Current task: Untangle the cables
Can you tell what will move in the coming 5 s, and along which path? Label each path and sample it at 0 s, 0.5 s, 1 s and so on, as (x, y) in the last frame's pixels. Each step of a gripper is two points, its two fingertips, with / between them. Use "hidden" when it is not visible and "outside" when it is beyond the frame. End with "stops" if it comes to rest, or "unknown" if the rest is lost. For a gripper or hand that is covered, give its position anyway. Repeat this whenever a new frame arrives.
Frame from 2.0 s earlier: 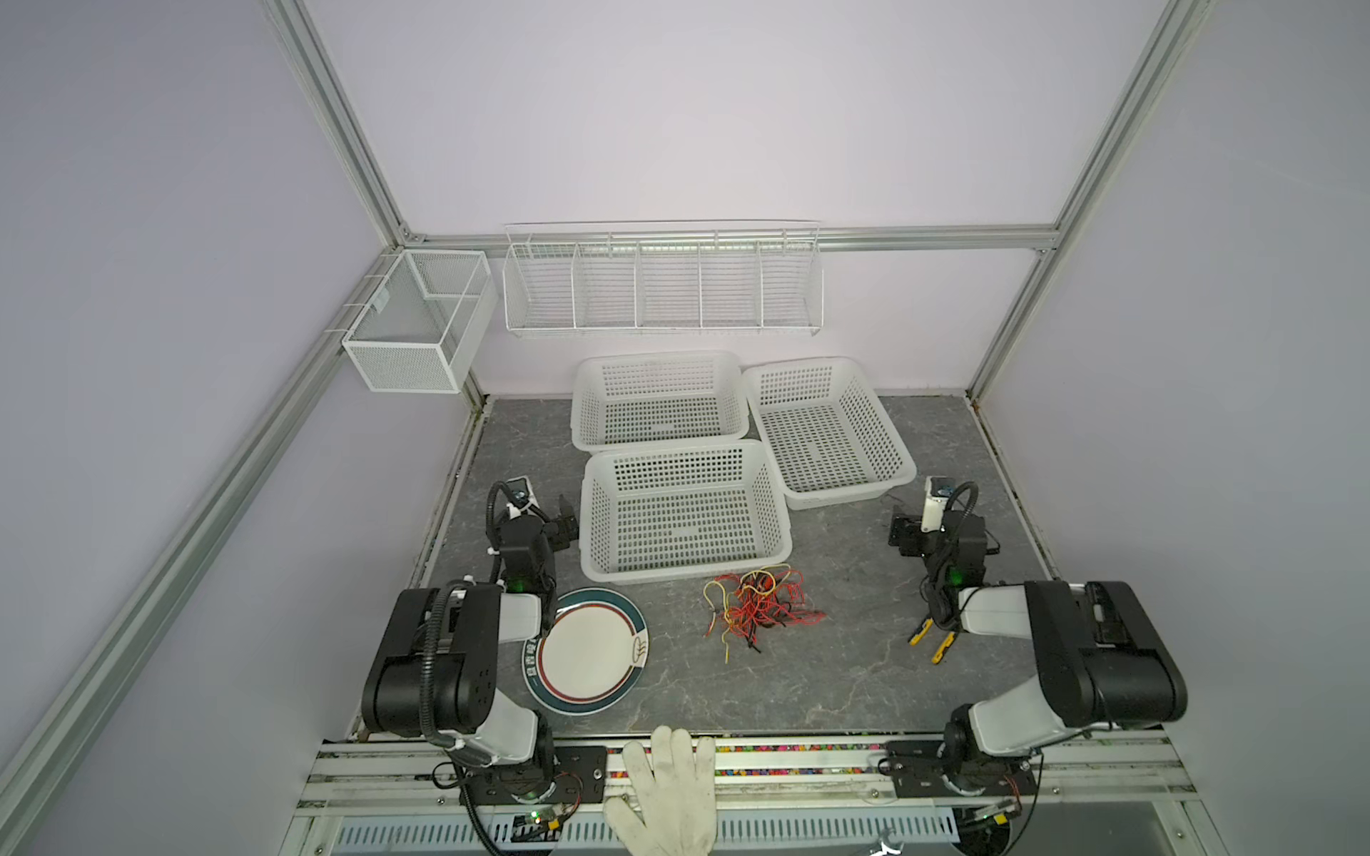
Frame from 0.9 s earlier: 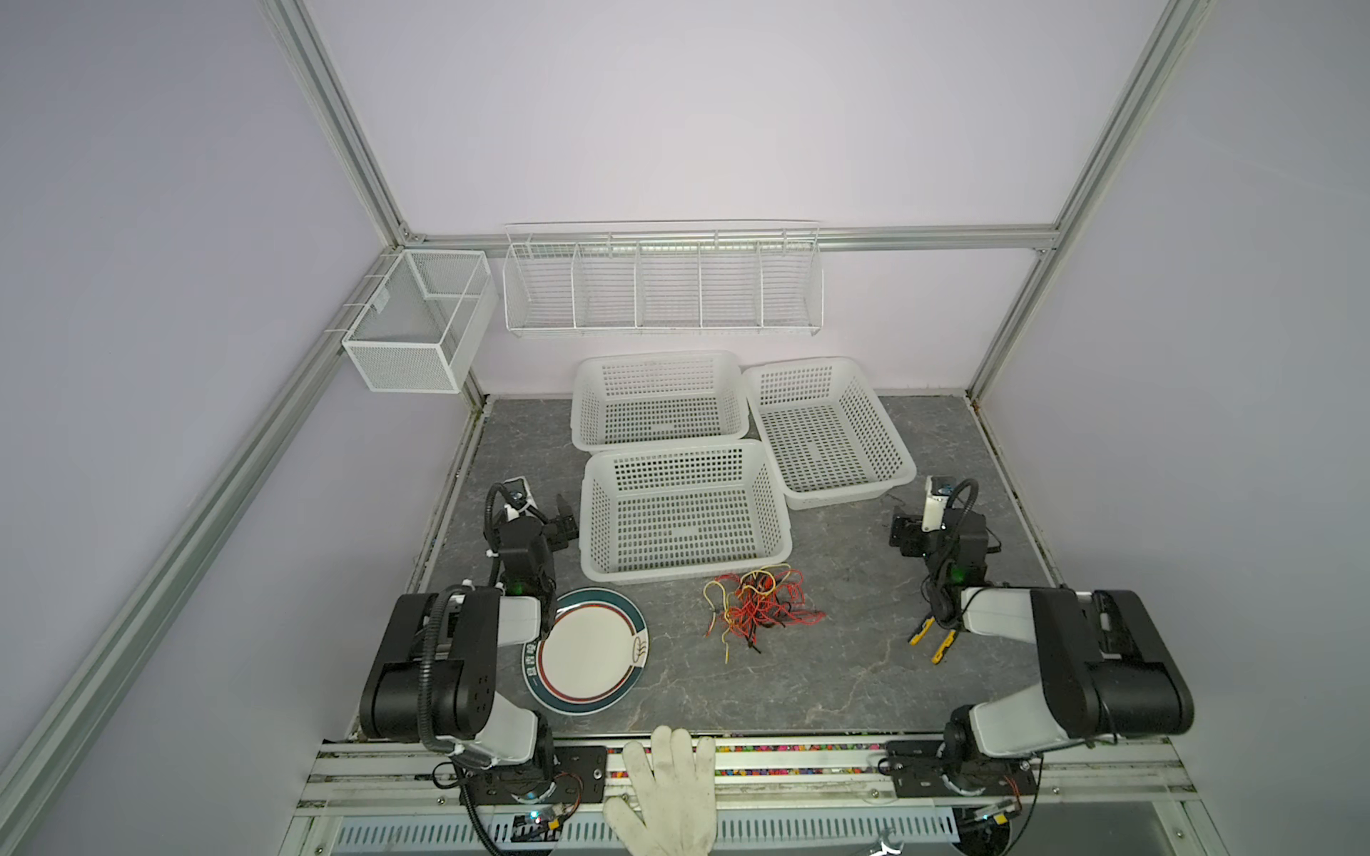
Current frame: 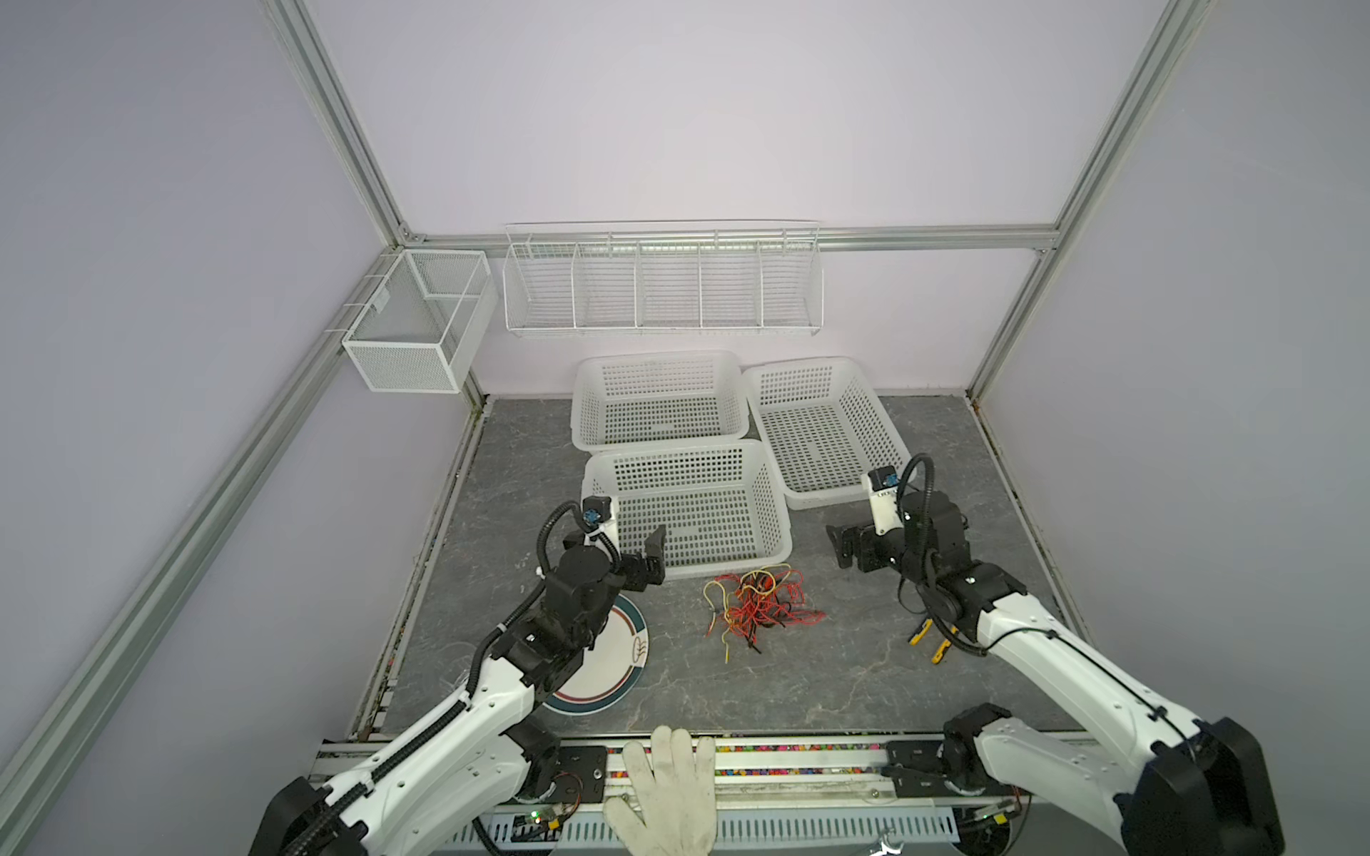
yellow cable: (749, 586) (749, 586) (747, 588) (744, 590) (741, 588) (746, 573) (754, 557) (767, 540) (781, 523) (795, 524) (797, 515)
yellow cable: (728, 608) (728, 608) (726, 609) (724, 609) (725, 609) (741, 602) (749, 595) (746, 596) (743, 597) (739, 601) (764, 587)
red cables: (764, 606) (764, 606) (761, 607) (758, 609) (755, 615) (770, 623) (766, 617) (751, 622) (737, 626) (729, 628) (753, 618)
black cable: (758, 612) (758, 612) (756, 613) (754, 614) (751, 619) (760, 630) (754, 627) (737, 629) (720, 631) (714, 631) (750, 623)
robot's left gripper: (604, 524)/(660, 528) (651, 559)/(704, 570) (662, 551)/(715, 565) (660, 545)/(714, 560) (661, 547)/(714, 562) (682, 542)/(734, 565) (694, 539)/(743, 563) (721, 541)/(759, 562) (735, 549)/(737, 550) (735, 556)/(738, 557) (720, 554)/(749, 571)
robot's right gripper: (829, 528)/(878, 515) (798, 559)/(830, 544) (778, 585)/(797, 575) (764, 577)/(779, 570) (755, 579)/(756, 578) (766, 550)/(767, 548) (766, 544)/(768, 542) (758, 543)/(759, 541) (810, 510)/(812, 508) (856, 509)/(858, 507) (843, 493)/(846, 492)

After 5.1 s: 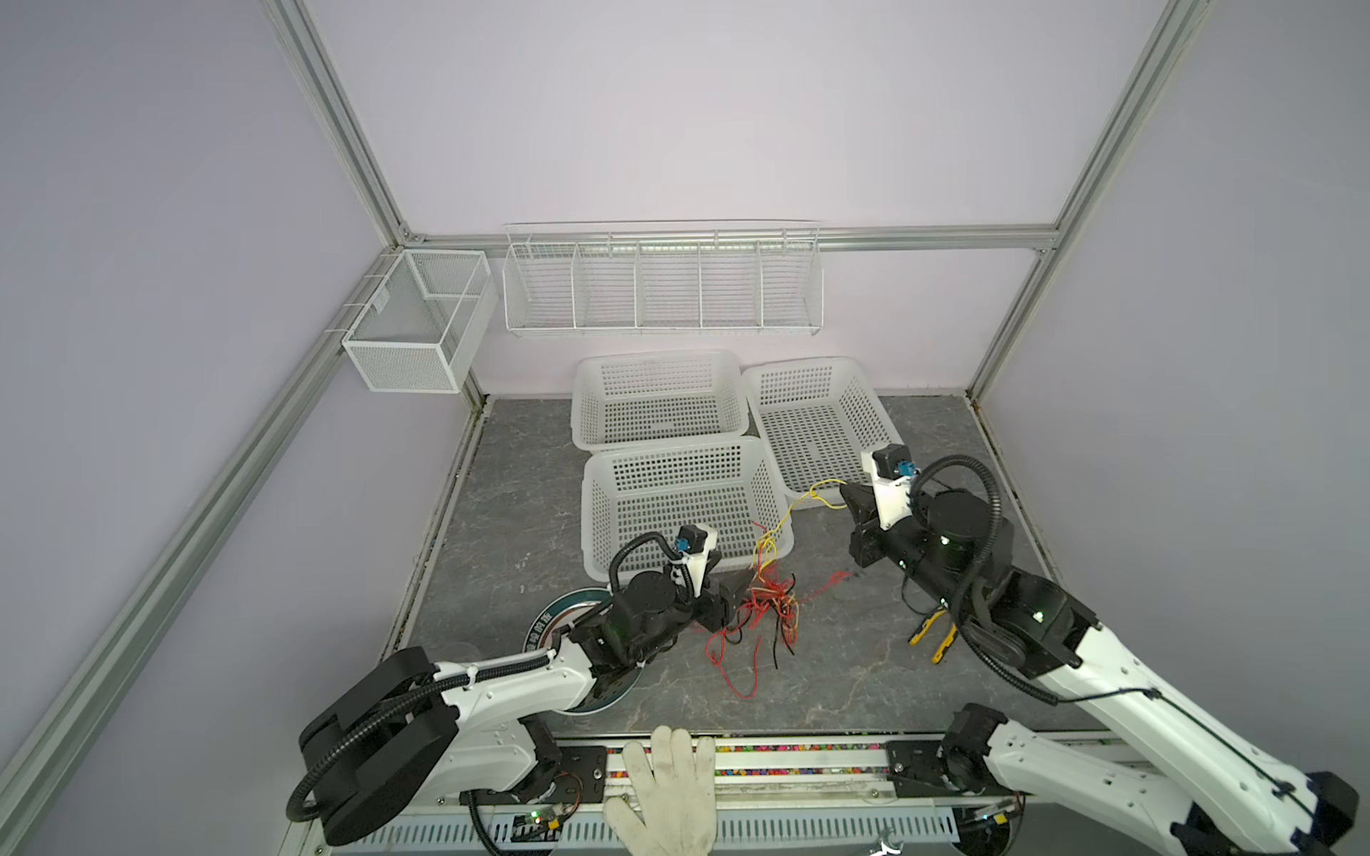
yellow cable: (796, 511) (802, 495) (798, 492) (800, 490) (830, 481) (867, 469) (903, 458) (884, 456) (865, 455) (848, 453) (839, 450)
red cables: (762, 614) (789, 598) (794, 595) (794, 597) (791, 600) stops
black cable: (762, 621) (792, 608) (798, 606) (800, 606) (796, 607) stops
robot's left gripper: (721, 555)/(750, 573) (734, 546)/(764, 565) (755, 539)/(777, 555) (780, 545)/(789, 552) (782, 543)/(784, 544) (767, 551)/(768, 551) (756, 557)/(758, 558) (762, 561)/(763, 562) (769, 560)/(771, 561) stops
robot's right gripper: (842, 486)/(845, 485) (839, 467)/(841, 466) (831, 469)/(833, 468) (827, 470)/(830, 469) (874, 453)/(876, 453) (974, 452)/(976, 452) (965, 442)/(967, 442) (903, 404)/(905, 404) (862, 410)/(864, 410) (848, 422)/(874, 426) (830, 432)/(869, 432)

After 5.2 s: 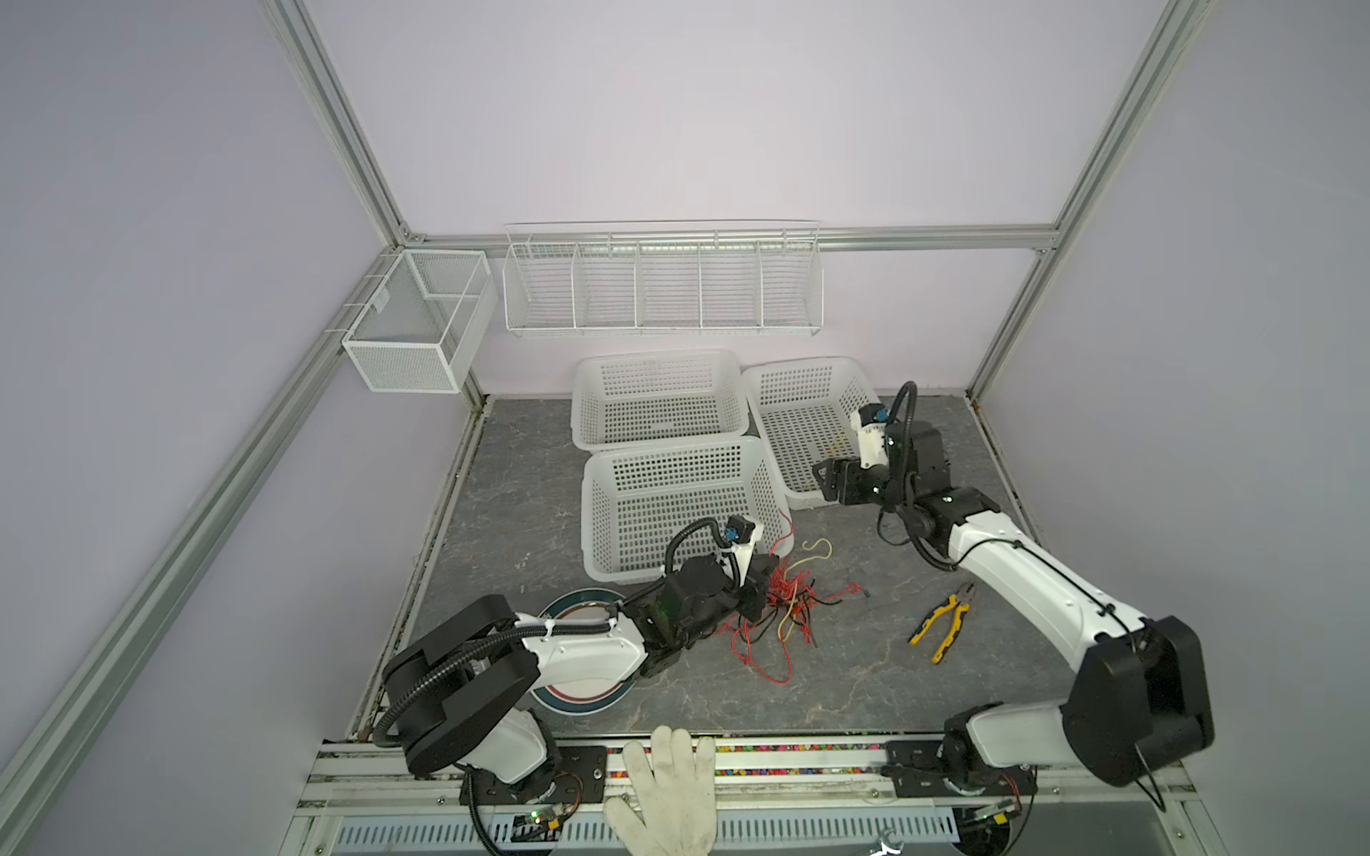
yellow cable: (801, 584) (803, 591) (803, 593) (804, 595) (805, 595) (805, 594) (807, 591) (814, 577) (822, 561) (873, 535) (876, 521)
red cables: (784, 601) (788, 601) (793, 604) (797, 606) (798, 606) (798, 605) (798, 602) (799, 601) (801, 601) (830, 578) (843, 564)
black cable: (788, 608) (794, 610) (804, 613) (810, 614) (811, 613) (811, 612) (811, 610) (813, 609) (816, 608) (835, 593) (847, 584)
robot's left gripper: (775, 558)/(776, 559) (779, 560)/(780, 561) (790, 557)/(791, 558) (792, 557)/(794, 559) (788, 554)/(789, 555) (787, 554)/(789, 555) (791, 557)/(792, 558) (793, 560)/(794, 561) (793, 560)/(794, 561) (790, 560)/(792, 561) (802, 559)/(824, 580)
robot's right gripper: (815, 469)/(851, 467) (828, 547)/(866, 546) (817, 554)/(852, 558) (814, 550)/(837, 555) (819, 545)/(844, 547) (811, 572)/(829, 573) (802, 559)/(818, 563) (801, 557)/(811, 560) (814, 542)/(816, 542) (878, 527)/(880, 527) (873, 516)/(875, 516)

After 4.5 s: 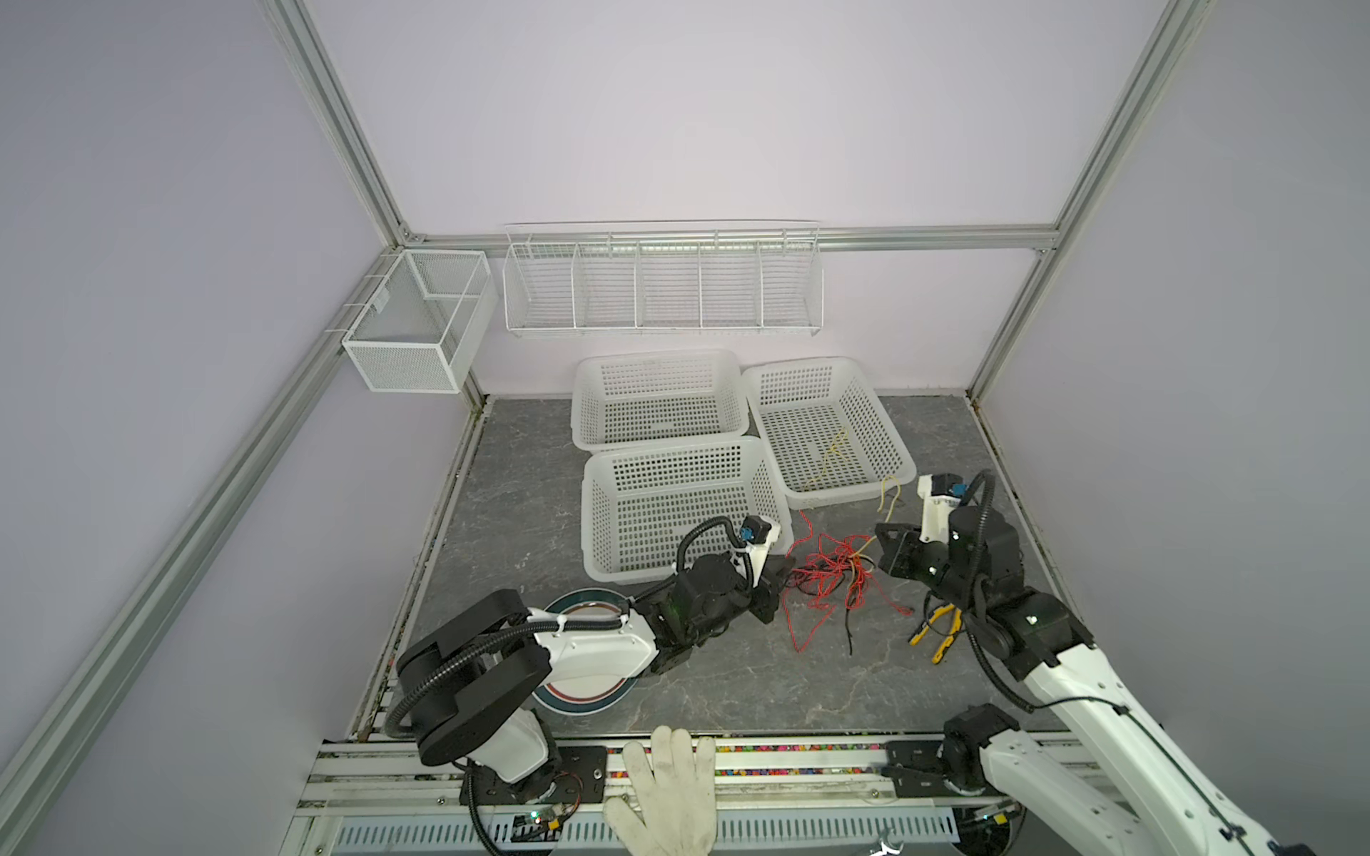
yellow cable: (873, 535) (876, 521) (871, 500) (863, 484) (865, 476) (882, 484) (913, 496) (931, 499) (915, 488) (884, 483) (837, 504)
red cables: (830, 578) (843, 564) (849, 552) (852, 548) (858, 542) (864, 553) (855, 568) stops
black cable: (835, 593) (847, 584) (855, 576) (859, 572) (860, 569) (857, 582) (846, 598) stops
robot's left gripper: (790, 560)/(792, 561) (802, 559)/(824, 580) (817, 545)/(857, 592) (823, 535)/(861, 575) (846, 536)/(856, 546) (844, 554)/(846, 556) (822, 573)/(824, 575) stops
robot's right gripper: (878, 527)/(880, 527) (873, 516)/(875, 516) (865, 513)/(866, 513) (856, 500)/(858, 499) (850, 502)/(851, 502) (878, 480)/(880, 480) (936, 479)/(938, 480) (968, 485)/(970, 486) (939, 469)/(941, 470) (896, 472)/(898, 472) (828, 504)/(830, 504)

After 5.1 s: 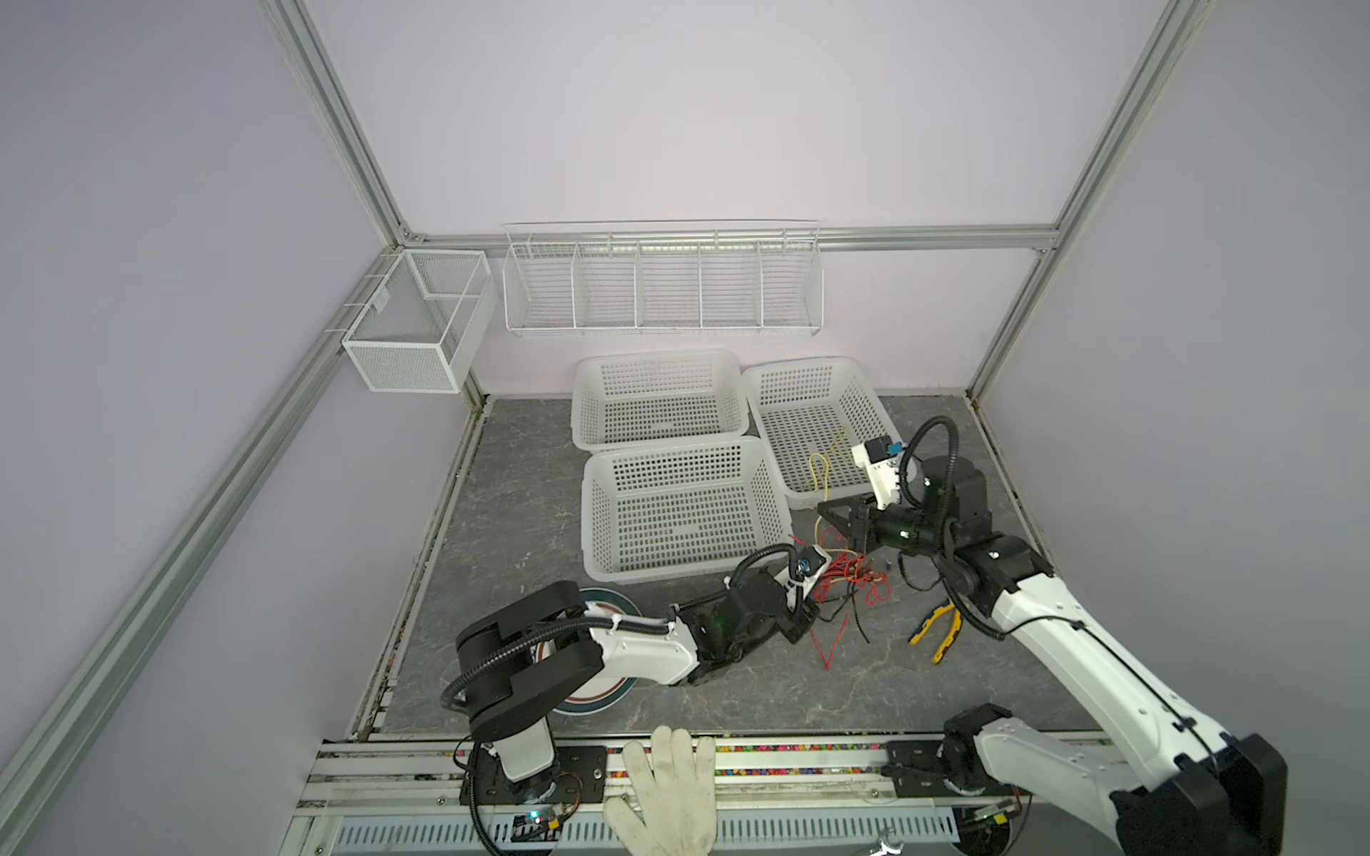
yellow cable: (826, 509) (814, 492) (818, 494) (828, 493) (830, 489) (826, 478) (835, 476) (852, 478) (861, 483) (838, 458) (812, 444)
red cables: (848, 578) (841, 563) (830, 563) (832, 597) (824, 604) (816, 594) (818, 589) (824, 586) (831, 577) (834, 571) (834, 567)
black cable: (846, 595) (846, 588) (839, 578) (837, 598) (825, 605) (816, 598) (816, 596) (826, 595) (839, 581) stops
robot's left gripper: (818, 578)/(819, 580) (814, 573)/(823, 583) (802, 555)/(831, 583) (799, 516)/(834, 541) (817, 512)/(829, 521) (817, 502)/(819, 503) (826, 504)/(828, 505) (854, 510)/(856, 512) (858, 514)/(859, 516) (841, 496)/(842, 497) (794, 455)/(796, 456)
robot's right gripper: (819, 508)/(820, 507) (807, 492)/(808, 491) (815, 498)/(816, 497) (824, 511)/(826, 510) (831, 511)/(833, 510) (826, 521)/(851, 513) (844, 547)/(886, 545) (836, 537)/(869, 535) (849, 532)/(855, 532) (867, 539)/(871, 540) (870, 549)/(873, 550)

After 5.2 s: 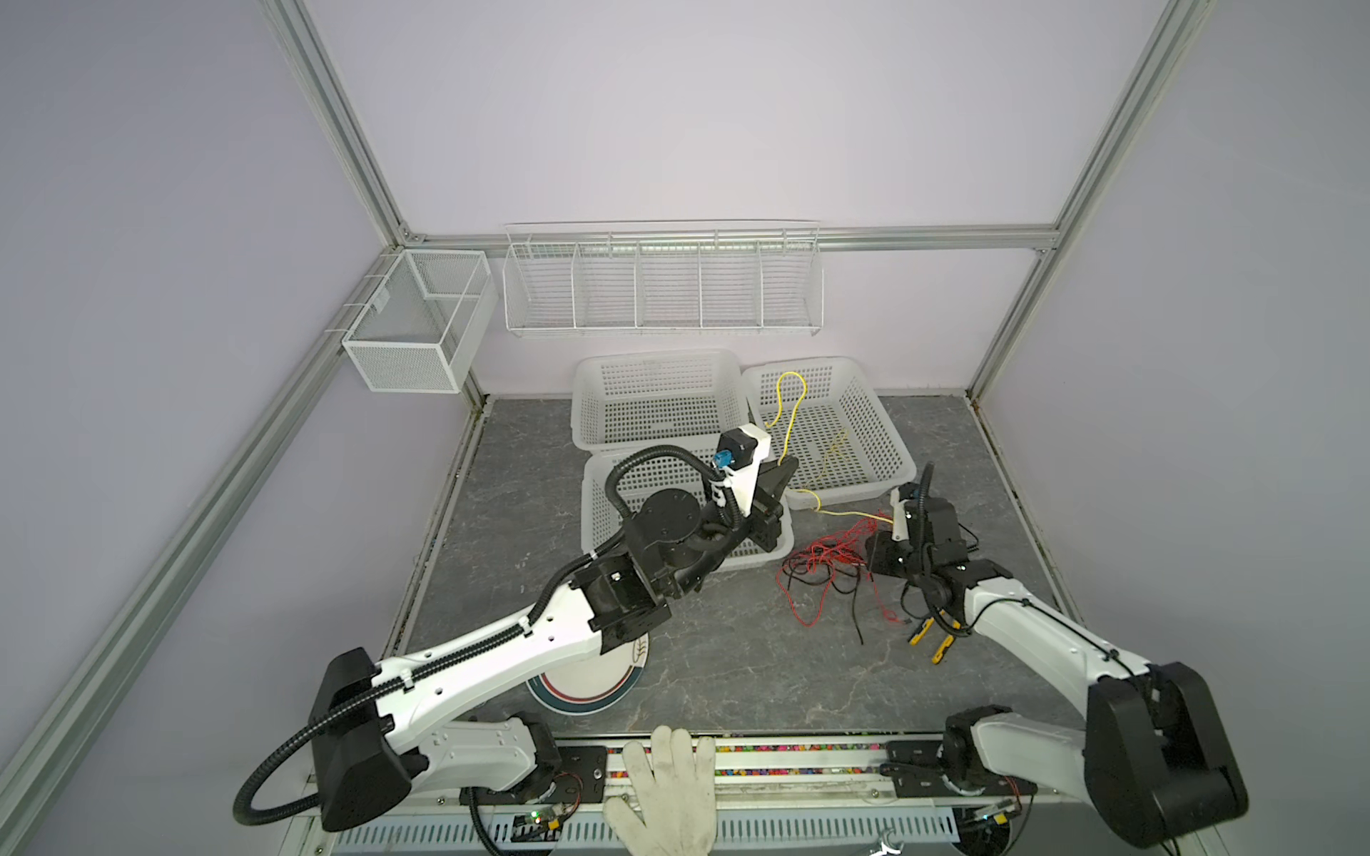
yellow cable: (803, 443) (813, 431) (822, 413) (833, 439) (832, 450) stops
robot's left gripper: (793, 460)/(795, 461) (791, 421)/(793, 422) (817, 387)/(819, 388) (817, 429)/(818, 429) (808, 439)/(827, 448) (798, 442)/(843, 465) (800, 434)/(847, 459) (783, 444)/(830, 469) (768, 478)/(812, 507) stops
robot's right gripper: (866, 543)/(878, 545) (873, 535)/(920, 544) (879, 536)/(932, 547) (879, 539)/(932, 551) (878, 540)/(931, 551) (872, 543)/(924, 554) (870, 542)/(922, 552) (862, 533)/(913, 542) (865, 545)/(903, 551) (861, 550)/(880, 554) (871, 542)/(890, 548)

